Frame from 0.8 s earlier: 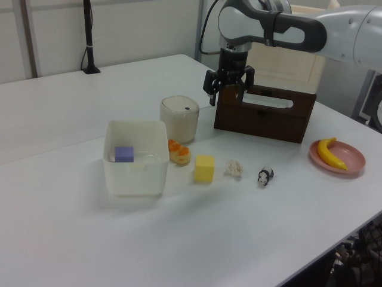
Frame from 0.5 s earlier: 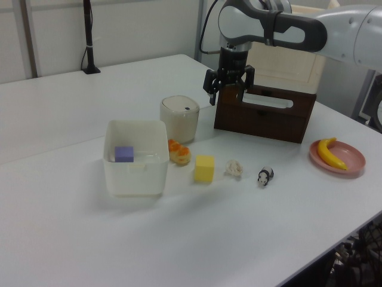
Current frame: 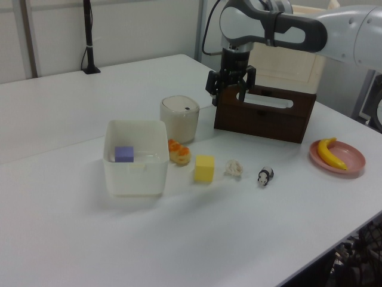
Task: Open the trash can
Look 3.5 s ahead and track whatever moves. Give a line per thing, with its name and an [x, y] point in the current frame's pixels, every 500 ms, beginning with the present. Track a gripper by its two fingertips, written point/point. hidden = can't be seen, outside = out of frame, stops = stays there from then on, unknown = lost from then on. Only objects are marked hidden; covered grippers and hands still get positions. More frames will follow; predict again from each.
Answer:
gripper: [240, 101]/[215, 105] [247, 103]/[224, 108] [246, 104]/[224, 111] [219, 94]/[210, 96] [196, 92]/[196, 92] [190, 103]/[190, 103] [186, 103]/[186, 103] [218, 85]/[207, 86]

